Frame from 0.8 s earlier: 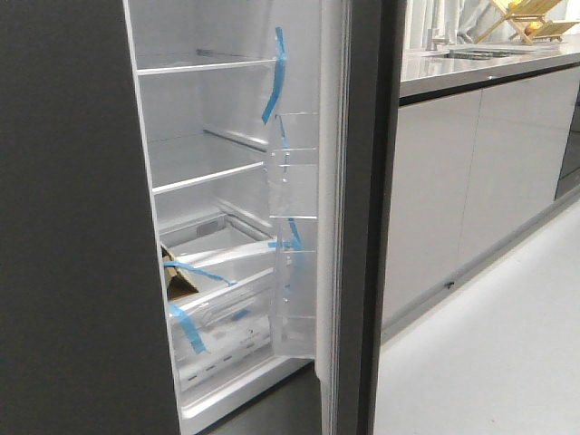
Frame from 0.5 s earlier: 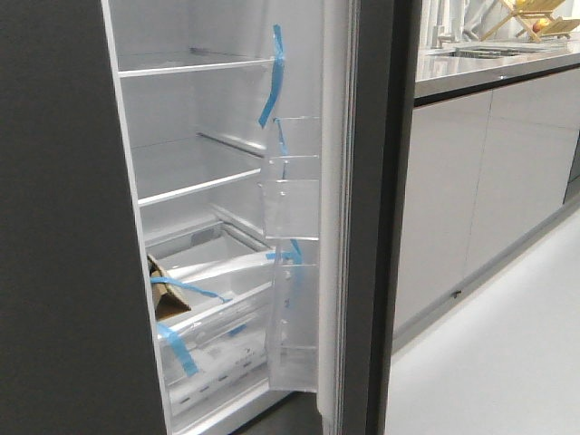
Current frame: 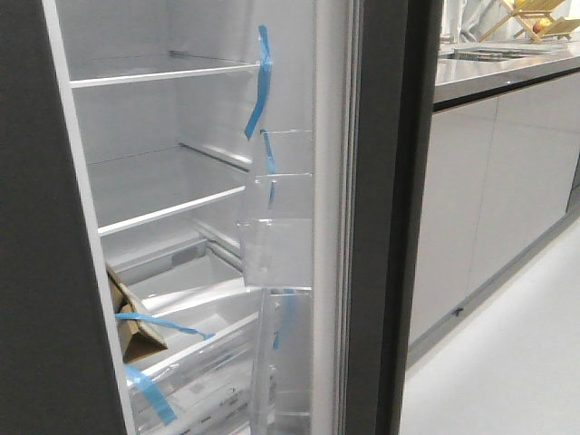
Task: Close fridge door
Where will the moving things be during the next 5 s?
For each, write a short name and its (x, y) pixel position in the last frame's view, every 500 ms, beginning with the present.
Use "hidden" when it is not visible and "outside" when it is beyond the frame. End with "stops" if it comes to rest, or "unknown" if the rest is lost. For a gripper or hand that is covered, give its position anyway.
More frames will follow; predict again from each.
dark grey fridge door: (353, 227) (377, 225) (402, 229) (419, 233) stops

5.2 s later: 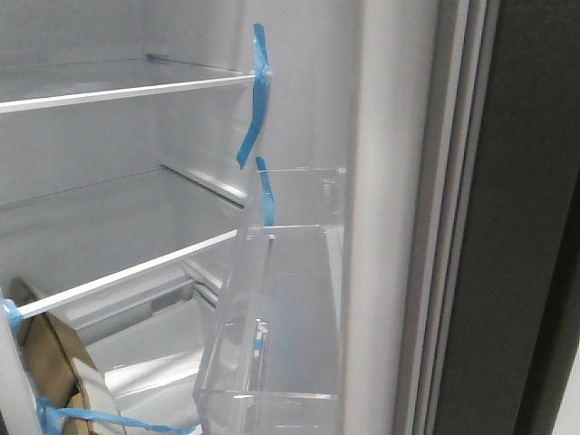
dark grey fridge door: (422, 234) (417, 234) (412, 234) (343, 225) (232, 216) (198, 216) (193, 216) stops

